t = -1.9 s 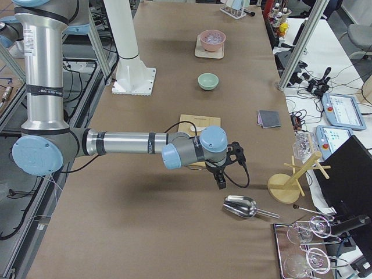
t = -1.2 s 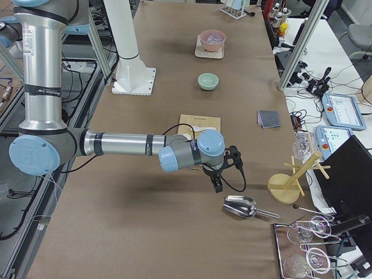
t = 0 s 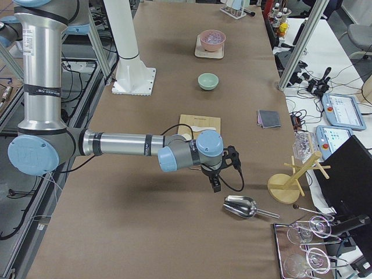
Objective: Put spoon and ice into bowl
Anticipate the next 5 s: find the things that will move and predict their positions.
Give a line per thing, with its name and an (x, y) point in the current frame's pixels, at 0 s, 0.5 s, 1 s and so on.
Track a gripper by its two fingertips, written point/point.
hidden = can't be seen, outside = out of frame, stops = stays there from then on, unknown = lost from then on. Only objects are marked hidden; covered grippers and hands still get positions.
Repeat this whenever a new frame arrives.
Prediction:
white spoon: (201, 128) hidden hidden hidden (201, 128) (201, 128) (201, 128) (206, 108) (210, 91) (212, 85) (213, 82)
robot's left gripper: outside outside outside outside outside outside (214, 2)/(214, 7) (218, 14)/(219, 19) (218, 23)/(218, 28) (213, 31)/(213, 36) (210, 34)/(210, 40)
robot's right gripper: (209, 168)/(215, 187) (211, 161)/(216, 179) (213, 138)/(216, 154) (212, 121)/(214, 134) (206, 119)/(207, 130) (205, 124)/(206, 134) (205, 127)/(205, 130) (209, 113)/(209, 116) (215, 86)/(215, 88) (218, 77)/(217, 79) (218, 78)/(217, 79)

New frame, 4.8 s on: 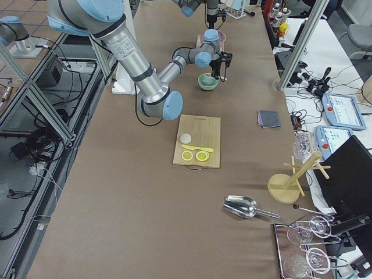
robot's left gripper: (211, 34)/(211, 39) (209, 36)/(209, 40) (209, 36)/(209, 40) (210, 35)/(210, 39) (211, 36)/(211, 38) (214, 35)/(213, 37) (214, 43)/(214, 45) (212, 66)/(212, 67) (210, 71)/(210, 75) (214, 53)/(214, 59) (222, 25)/(219, 32)
robot's right gripper: (218, 77)/(217, 79) (218, 77)/(217, 79) (219, 68)/(216, 78) (218, 68)/(215, 79) (215, 70)/(212, 81) (212, 76)/(210, 88) (211, 92)/(210, 106) (208, 113)/(210, 127) (204, 122)/(206, 137) (204, 125)/(207, 141) (206, 132)/(209, 148)

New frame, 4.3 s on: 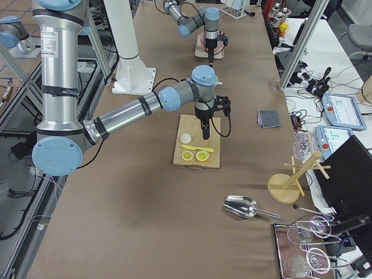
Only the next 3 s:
robot's left gripper: (210, 63)/(210, 68) (219, 39)/(217, 45) (222, 13)/(218, 19) (217, 2)/(214, 8) (215, 0)/(213, 5) stops
robot's right gripper: (204, 123)/(206, 138) (205, 127)/(208, 143) (207, 139)/(211, 156) (207, 158)/(212, 177) stops

